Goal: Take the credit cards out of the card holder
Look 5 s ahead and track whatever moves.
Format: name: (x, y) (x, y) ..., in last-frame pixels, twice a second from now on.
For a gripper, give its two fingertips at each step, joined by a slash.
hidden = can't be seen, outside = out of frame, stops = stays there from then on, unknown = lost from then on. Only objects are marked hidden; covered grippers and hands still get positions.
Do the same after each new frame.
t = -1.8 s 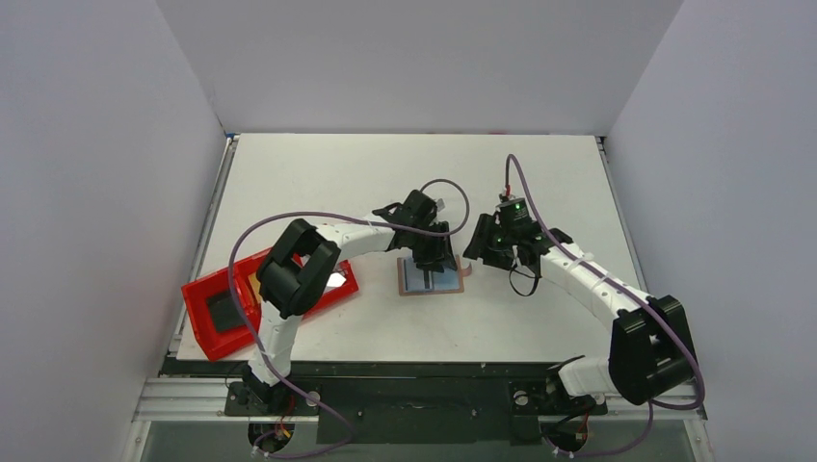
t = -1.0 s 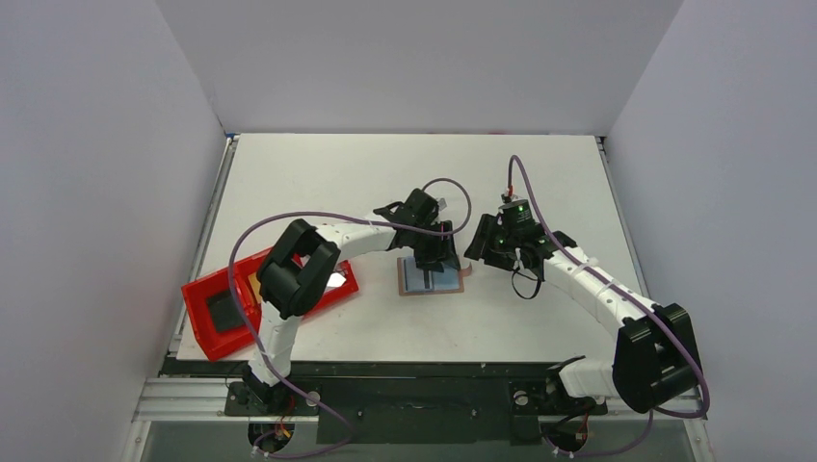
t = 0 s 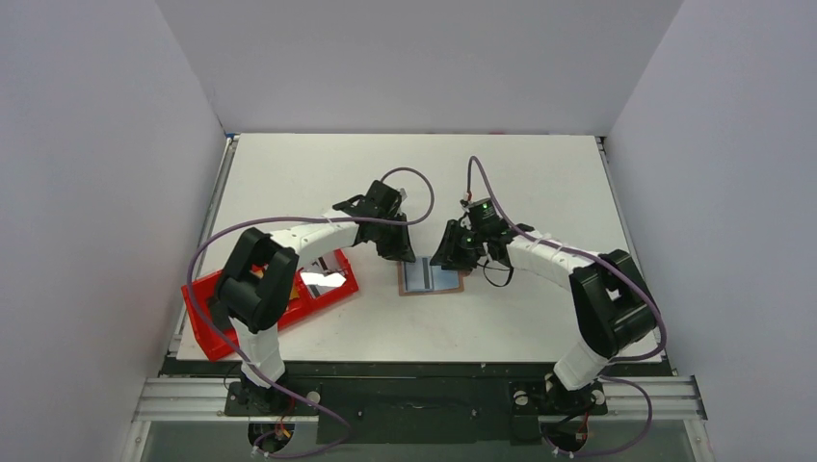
silver card with black stripe: (419, 273) (419, 273) (421, 273) (423, 273) (424, 273) (425, 273) (431, 272) (433, 272) stops
robot's right gripper: (431, 263)/(438, 266) (427, 267)/(431, 269) (425, 271)/(429, 273) (432, 269)/(435, 272) (431, 267)/(433, 269) (435, 267)/(435, 267) (441, 268)/(441, 268) (440, 264)/(443, 268) (433, 267)/(436, 270) (438, 269)/(438, 269) (448, 268)/(448, 268)

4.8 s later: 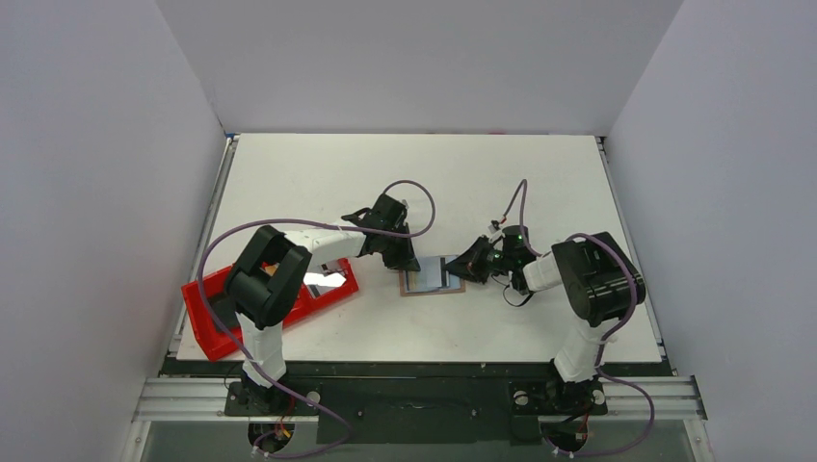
silver card with black stripe: (435, 272) (444, 268) (447, 250) (433, 225) (420, 216) (416, 214) (411, 216) (400, 222) (353, 235) (321, 251) (321, 264)
robot's left gripper: (418, 269)/(418, 269) (418, 269)/(418, 269) (416, 251)/(422, 249) (402, 228)/(411, 221) (408, 226)/(414, 219) (393, 223)/(398, 215) (400, 220)/(404, 211) (407, 220)/(407, 220) (358, 232)/(358, 232) (322, 263)/(322, 263) (321, 264)/(330, 258)
robot's right gripper: (444, 268)/(444, 268) (452, 265)/(452, 265) (456, 244)/(456, 244) (444, 218)/(444, 218) (426, 211)/(426, 211) (426, 210)/(426, 210) (419, 211)/(419, 211) (416, 209)/(416, 219) (423, 220)/(437, 233) (424, 234)/(441, 246) (425, 246)/(445, 256)

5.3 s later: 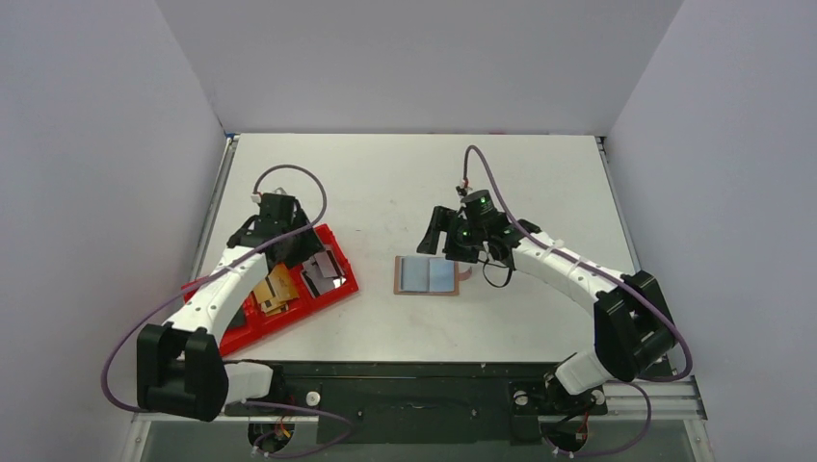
robot's left gripper: (310, 256)/(322, 249) (344, 247)/(358, 242) (368, 251)/(381, 246) (385, 263)/(397, 258) (399, 274)/(408, 270) (409, 253)/(418, 250) (411, 265)/(419, 263) (417, 270)/(422, 269) (419, 270)/(427, 268) (423, 270)/(436, 266) (437, 259)/(453, 254)
robot's right gripper: (418, 250)/(441, 256) (409, 269)/(433, 270) (410, 276)/(431, 275) (418, 273)/(422, 274) (425, 274)/(425, 274) (424, 274)/(424, 274) (425, 274)/(425, 274) (427, 272)/(428, 272) (427, 256)/(436, 259) (441, 244)/(451, 247) (448, 239)/(459, 243)

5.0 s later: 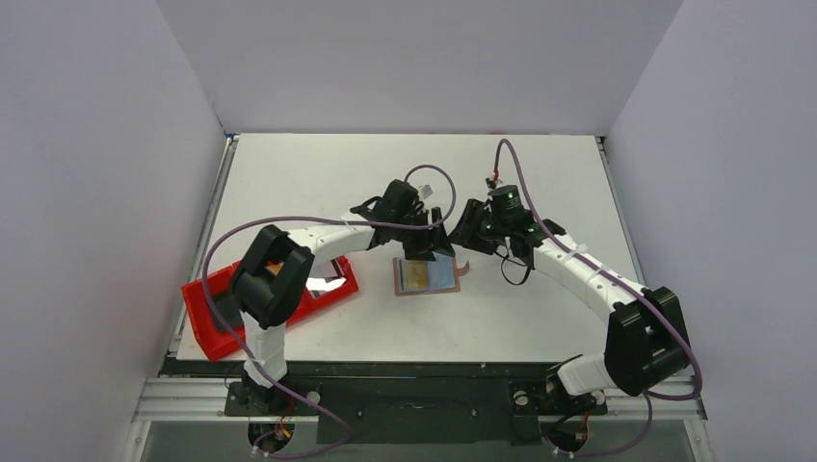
robot's left gripper: (438, 259)/(454, 254) (446, 268)/(463, 263) (436, 251)/(453, 246) (406, 254)/(408, 253) (406, 265)/(406, 265) stops
robot's right gripper: (449, 239)/(459, 243) (461, 245)/(471, 249) (460, 245)/(470, 250) (432, 257)/(440, 260) (423, 266)/(429, 269) (421, 267)/(426, 269) (424, 267)/(426, 268) stops

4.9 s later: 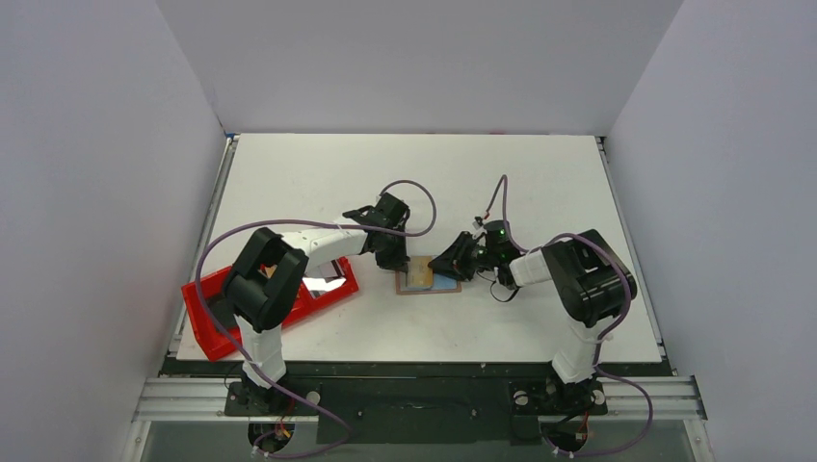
gold card: (421, 272) (421, 272) (431, 271) (432, 271) (435, 270) (439, 262) (445, 249) (431, 235) (411, 226) hidden hidden
robot's left gripper: (407, 270)/(407, 270) (407, 270)/(407, 270) (408, 270)/(408, 270) (408, 270)/(408, 270) (408, 270)/(408, 270) (409, 270)/(409, 270) (406, 264)/(410, 264) (394, 232)/(403, 225) (402, 232)/(407, 226) (399, 233)/(399, 233) (309, 256)/(309, 256)
robot's right gripper: (429, 265)/(431, 268) (430, 266)/(430, 266) (439, 265)/(439, 265) (436, 262)/(440, 267) (435, 268)/(435, 268) (448, 264)/(448, 264) (453, 253)/(453, 253) (437, 233)/(437, 233) (413, 223)/(413, 223) (408, 221)/(417, 236) (419, 237)/(436, 248)

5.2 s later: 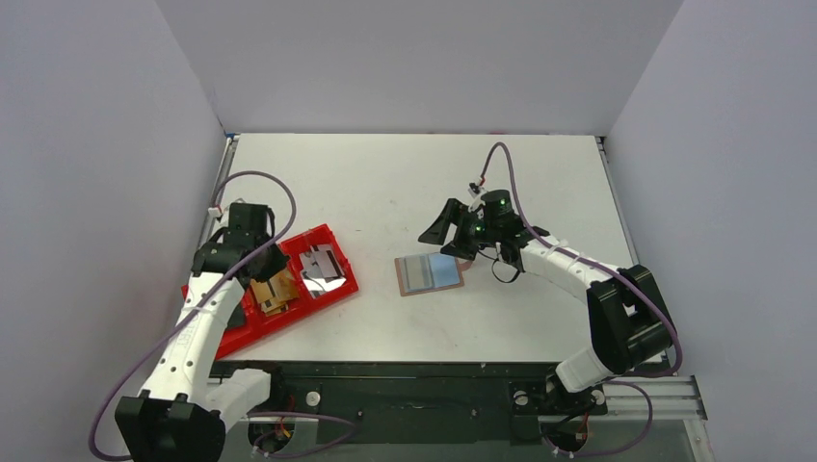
robot's left gripper: (283, 265)/(283, 265) (274, 279)/(274, 279) (273, 282)/(281, 276) (279, 259)/(292, 251) (353, 251)/(366, 246) (362, 253)/(375, 247) (372, 257)/(385, 252) (386, 265)/(398, 261) (402, 276)/(410, 272) (407, 274)/(411, 272) (415, 270)/(415, 270)
robot's right gripper: (420, 239)/(437, 250) (426, 242)/(443, 252) (428, 243)/(446, 252) (426, 253)/(447, 260) (412, 266)/(434, 267) (408, 273)/(427, 273) (412, 272)/(422, 272) (418, 271)/(419, 271) stops

